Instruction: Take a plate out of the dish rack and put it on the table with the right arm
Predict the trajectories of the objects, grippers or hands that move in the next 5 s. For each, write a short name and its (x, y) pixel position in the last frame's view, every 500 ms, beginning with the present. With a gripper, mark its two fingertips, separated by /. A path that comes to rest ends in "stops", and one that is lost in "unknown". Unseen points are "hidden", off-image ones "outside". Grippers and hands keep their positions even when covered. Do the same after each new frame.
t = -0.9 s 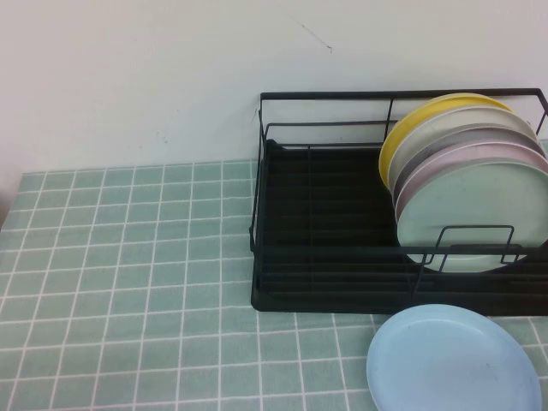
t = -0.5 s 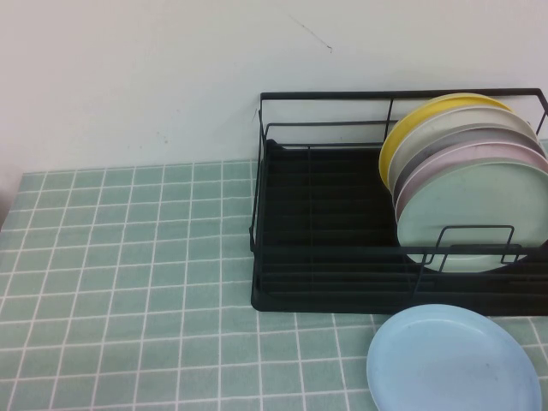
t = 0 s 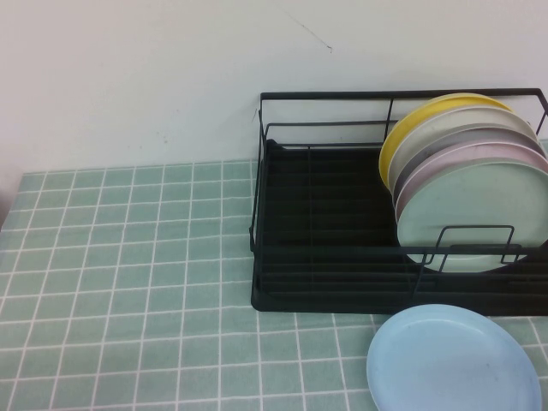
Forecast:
pale green plate: (476, 215) (476, 215) (476, 215) (476, 215) (476, 215) (476, 215) (477, 217) (476, 217) (475, 216) (479, 199) (507, 171)
robot's right gripper: outside outside outside outside outside outside (530, 185)/(544, 158) (511, 175)/(523, 150) (507, 182)/(519, 158) (517, 162)/(520, 155) outside

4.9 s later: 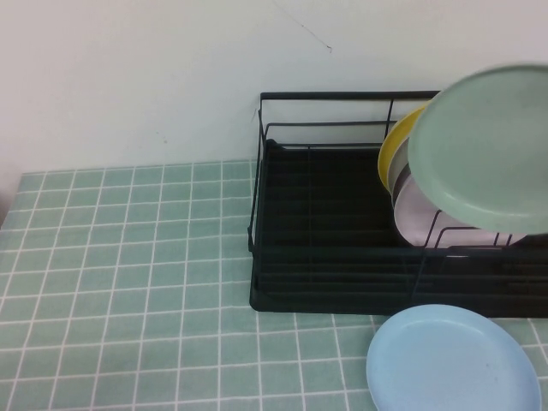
pale green plate: (510, 149) (493, 260) (478, 350) (469, 353) (465, 361) (460, 368) (455, 368) stops
robot's right gripper: outside outside outside (534, 360)/(540, 360) (528, 358)/(546, 358) outside outside outside outside outside outside

